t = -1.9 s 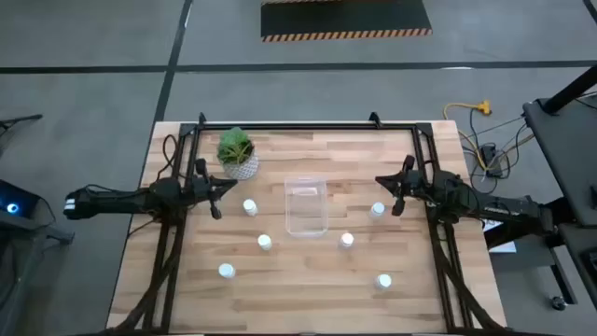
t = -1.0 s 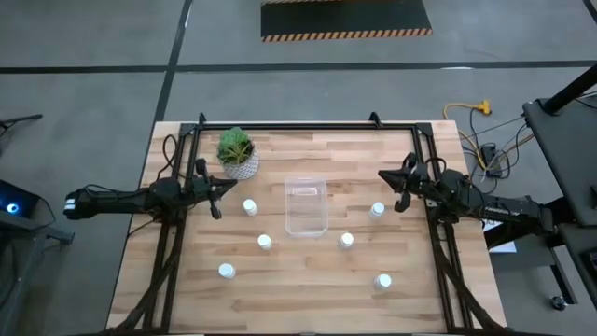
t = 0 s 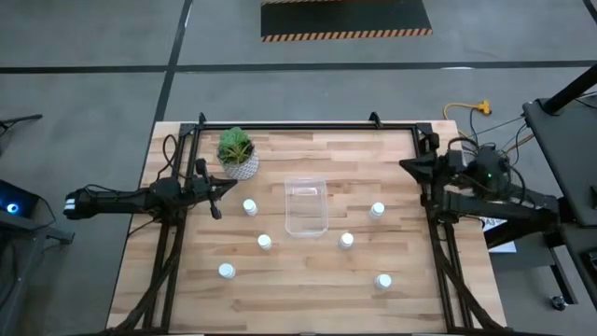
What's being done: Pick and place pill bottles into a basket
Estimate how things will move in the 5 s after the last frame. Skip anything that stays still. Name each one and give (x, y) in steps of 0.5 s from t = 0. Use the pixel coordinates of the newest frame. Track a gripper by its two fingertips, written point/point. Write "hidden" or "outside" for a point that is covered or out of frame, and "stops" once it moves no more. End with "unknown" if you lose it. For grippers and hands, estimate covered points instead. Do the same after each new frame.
robot's right gripper: (398, 162)/(398, 162) (384, 173)/(384, 173) (382, 184)/(382, 184) (384, 192)/(384, 192) (386, 204)/(386, 204) (379, 206)/(379, 206) (378, 207)/(378, 207) (379, 208)/(379, 208) (379, 209)/(378, 205) (380, 214)/(377, 198) (378, 216)/(376, 201)

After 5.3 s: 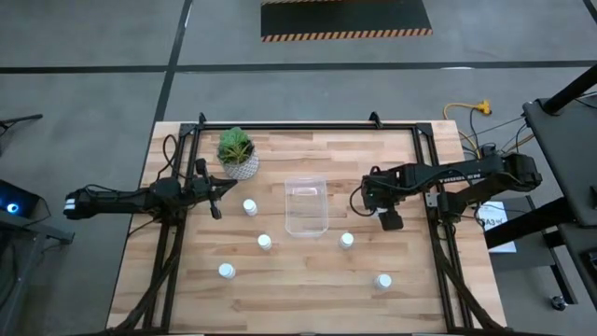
white pill bottle: (377, 210) (377, 210) (377, 210) (377, 211) (373, 206) (356, 194) (340, 183) (329, 184) (319, 186) (314, 188) (315, 190)
robot's right gripper: (378, 216)/(375, 201) (377, 215)/(374, 202) (377, 217)/(375, 206) (377, 216)/(376, 208) (374, 212)/(372, 204) (364, 202)/(361, 193) (342, 184)/(340, 176) (328, 180)/(325, 173) (320, 187)/(317, 179) (316, 193)/(313, 186) (317, 194)/(314, 187)

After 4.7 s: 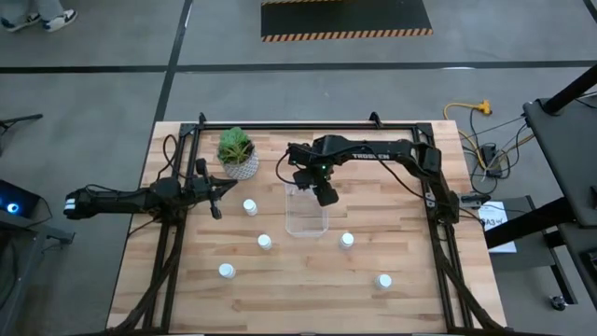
robot's right gripper: (315, 193)/(313, 186) (318, 194)/(315, 186) (320, 195)/(317, 186) (321, 193)/(317, 183) (331, 198)/(327, 188) (340, 237)/(334, 225) (346, 245)/(339, 233) stops

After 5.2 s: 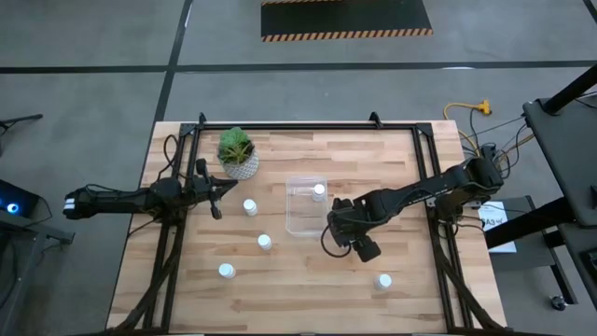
robot's right gripper: (350, 245)/(344, 234) (349, 246)/(343, 235) (347, 246)/(342, 236) (349, 243)/(345, 235) (341, 235)/(336, 227) (329, 217)/(324, 208) (323, 209)/(319, 201) (317, 209)/(313, 202) stops

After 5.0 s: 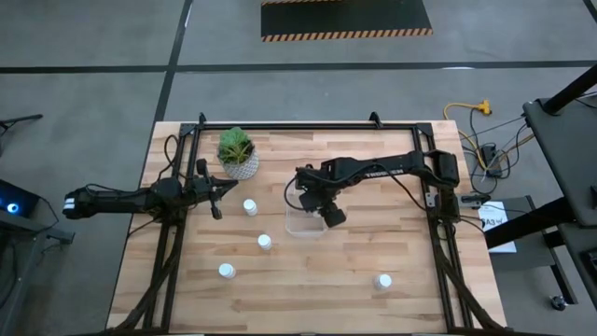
robot's right gripper: (318, 213)/(314, 204) (318, 212)/(314, 203) (318, 213)/(314, 203) (318, 210)/(313, 200) (329, 231)/(324, 221) (348, 263)/(341, 252) (362, 280)/(355, 268) (379, 282)/(374, 269) (384, 288)/(380, 275) stops

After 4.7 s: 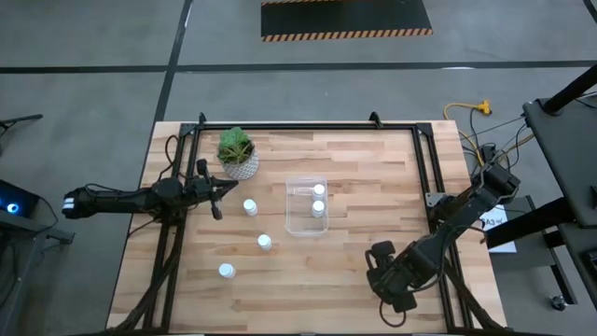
robot's right gripper: (384, 289)/(380, 276) (385, 288)/(381, 275) (385, 288)/(381, 275) (385, 287)/(381, 278) (370, 268)/(367, 260) (351, 247)/(347, 238) (334, 233)/(329, 225) (323, 222)/(319, 214) (321, 224)/(317, 217) stops

